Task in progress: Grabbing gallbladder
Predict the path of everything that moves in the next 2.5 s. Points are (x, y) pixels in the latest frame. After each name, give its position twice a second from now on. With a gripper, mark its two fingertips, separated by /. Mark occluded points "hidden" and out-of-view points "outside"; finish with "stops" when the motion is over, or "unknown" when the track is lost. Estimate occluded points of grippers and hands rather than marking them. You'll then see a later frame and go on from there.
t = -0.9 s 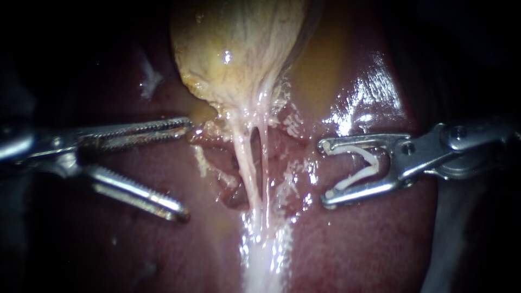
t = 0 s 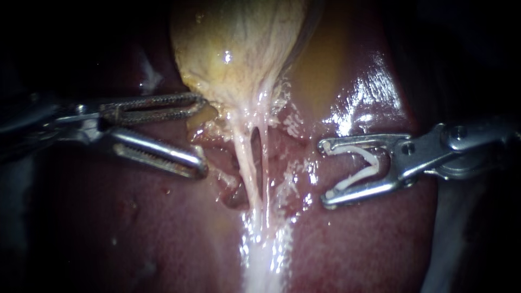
left gripper: (205, 101)/(206, 170) (219, 102)/(228, 153) (234, 105)/(244, 136) (245, 109)/(246, 117) (233, 105)/(233, 113) (207, 99)/(208, 106)

